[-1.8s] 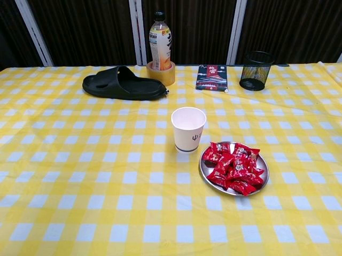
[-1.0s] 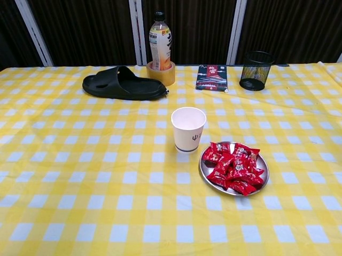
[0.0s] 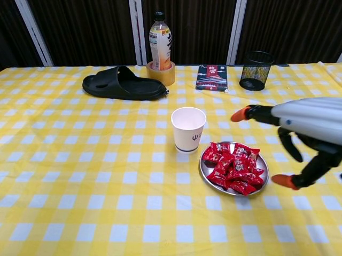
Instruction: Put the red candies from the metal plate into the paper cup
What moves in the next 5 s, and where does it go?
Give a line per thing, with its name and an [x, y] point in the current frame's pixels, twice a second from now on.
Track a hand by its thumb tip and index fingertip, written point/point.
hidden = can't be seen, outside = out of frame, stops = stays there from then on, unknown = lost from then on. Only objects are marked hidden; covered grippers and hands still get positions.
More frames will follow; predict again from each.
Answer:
red wrapped candy: [224, 164] [224, 164] [223, 163] [223, 163] [223, 163] [223, 163] [223, 164] [221, 166] [216, 171] [199, 177] [199, 178]
red wrapped candy: [242, 187] [242, 187] [242, 187] [242, 187] [242, 187] [241, 187] [241, 186] [241, 185] [243, 186] [251, 206] [251, 207]
red wrapped candy: [250, 179] [250, 179] [250, 179] [250, 179] [250, 179] [250, 179] [250, 179] [251, 179] [254, 183] [244, 181] [243, 182]
red wrapped candy: [212, 156] [212, 156] [211, 156] [211, 156] [211, 156] [211, 156] [211, 156] [215, 160] [224, 170] [208, 165] [200, 142]
red wrapped candy: [239, 167] [239, 167] [238, 166] [238, 166] [238, 166] [238, 167] [238, 168] [238, 169] [236, 174] [227, 166] [218, 145]
red wrapped candy: [220, 148] [220, 148] [220, 148] [220, 148] [220, 148] [220, 148] [221, 150] [227, 157] [237, 167] [232, 159] [224, 136]
five-fingered robot hand: [272, 179]/[231, 119] [215, 175]/[186, 121] [225, 178]/[196, 124] [221, 174]/[195, 121] [235, 173]/[206, 123] [239, 179]/[209, 132] [239, 186]/[210, 143] [238, 185]/[216, 157] [232, 185]/[223, 167] [223, 176]/[219, 164] [214, 153]/[210, 142]

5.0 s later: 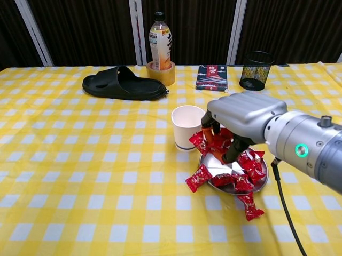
red wrapped candy: [200, 142] [178, 117] [166, 102] [170, 103] [176, 108] [174, 110] [165, 134] [171, 133] stops
red wrapped candy: [218, 145] [195, 119] [181, 104] [183, 105] [189, 108] [187, 110] [180, 108] [182, 108] [188, 117] [193, 124] [193, 124]
red wrapped candy: [224, 136] [200, 108] [184, 92] [186, 96] [192, 101] [190, 105] [184, 106] [184, 117] [185, 125] stops
five-fingered robot hand: [214, 153]/[210, 142] [192, 127]/[188, 115] [178, 111]/[174, 99] [181, 111]/[177, 100] [188, 116]/[184, 105] [186, 118]/[181, 107] [180, 115]/[175, 105] [183, 114]/[176, 103] [185, 114]/[176, 103] [188, 111]/[175, 94] [224, 140]/[198, 105]

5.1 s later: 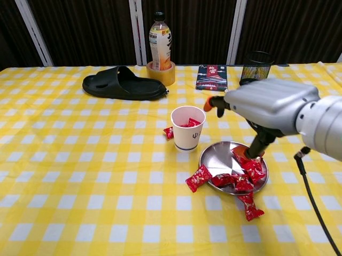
red wrapped candy: [222, 180] [222, 180] [222, 180] [221, 179] [219, 174] stops
red wrapped candy: [243, 182] [243, 182] [243, 182] [241, 182] [235, 181] [235, 178] stops
red wrapped candy: [255, 174] [255, 174] [255, 175] [261, 175] [278, 188] stops
red wrapped candy: [256, 161] [256, 161] [257, 162] [263, 169] [261, 175] [252, 153] [231, 110] [201, 146] [183, 167] stops
red wrapped candy: [242, 156] [242, 156] [243, 158] [247, 169] [247, 176] [237, 155] [216, 110] [195, 109] [180, 109] [183, 123] [183, 126]
five-fingered robot hand: [235, 150]/[206, 111] [257, 175]/[228, 134] [259, 183]/[236, 148] [259, 184]/[243, 163] [252, 182]/[245, 170] [241, 159]/[235, 149] [220, 116]/[215, 103] [199, 114]/[194, 103] [183, 113]/[179, 103] [187, 103]/[183, 99] [188, 113]/[179, 106]

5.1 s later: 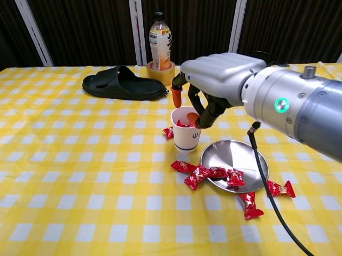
red wrapped candy: [197, 177] [197, 177] [197, 177] [197, 177] [198, 177] [198, 171] [194, 143] [183, 101] [185, 102] [188, 108] [191, 112]
red wrapped candy: [183, 167] [183, 167] [183, 167] [183, 168] [187, 171] [190, 170] [184, 143] [174, 101] [177, 102] [181, 109] [184, 113]
five-fingered robot hand: [188, 115]/[178, 107] [209, 177]/[189, 150] [202, 192]/[183, 161] [199, 187]/[183, 160] [198, 187]/[187, 167] [198, 179]/[190, 166] [193, 151]/[186, 139] [182, 109]/[176, 97] [183, 109]/[178, 99] [187, 115]/[181, 105] [190, 119]/[183, 108]

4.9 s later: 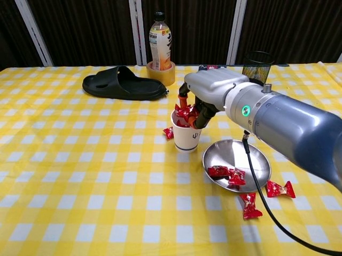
white paper cup: [188, 128] [188, 128] [188, 128] [188, 128] [188, 128] [188, 128] [188, 128] [187, 129] [189, 129] [195, 120] [211, 111]
red wrapped candy: [191, 112] [191, 112] [189, 120] [189, 121] [189, 122] [189, 122] [189, 122] [188, 122] [191, 124] [198, 116] [214, 107]
red wrapped candy: [183, 113] [185, 116] [183, 121] [182, 122] [182, 122] [182, 122] [182, 122] [181, 122] [185, 124] [192, 116] [208, 107]
red wrapped candy: [183, 126] [183, 126] [183, 126] [183, 126] [183, 126] [183, 126] [183, 126] [183, 127] [186, 128] [192, 119] [209, 111]
red wrapped candy: hidden hidden hidden [194, 123] [194, 123] [194, 123] [194, 123] [194, 123] [197, 125] [203, 117] [219, 109]
five-fingered robot hand: [189, 119]/[184, 109] [191, 118]/[182, 105] [189, 116]/[176, 95] [190, 123]/[174, 99] [189, 142]/[168, 110] [200, 149]/[176, 102] [197, 137]/[178, 93] [193, 140]/[177, 102] [192, 140]/[180, 109] [196, 130]/[186, 102] [212, 121]/[202, 93]

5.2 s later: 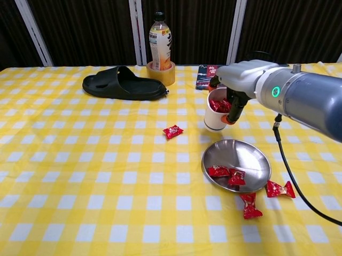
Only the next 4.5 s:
white paper cup: [221, 109] [224, 116] [218, 118] [219, 118] [219, 118] [219, 118] [219, 118] [220, 118] stops
red wrapped candy: [223, 106] [227, 112] [219, 111] [220, 111] [220, 111] hidden hidden hidden hidden hidden
red wrapped candy: [217, 105] [221, 111] [213, 110] [213, 110] hidden hidden hidden hidden hidden hidden
red wrapped candy: [217, 109] [221, 115] [214, 114] [214, 114] hidden hidden hidden hidden hidden hidden
red wrapped candy: [228, 107] [232, 114] [225, 113] [225, 113] [225, 113] hidden hidden hidden [226, 112] [229, 112]
five-fingered robot hand: [221, 118]/[211, 92] [226, 125]/[214, 99] [226, 126]/[207, 89] [210, 123]/[190, 85] [185, 140]/[168, 108] [174, 144]/[163, 120] [172, 145]/[163, 121] [175, 144]/[167, 123] [176, 143]/[170, 128] [177, 139]/[174, 131]

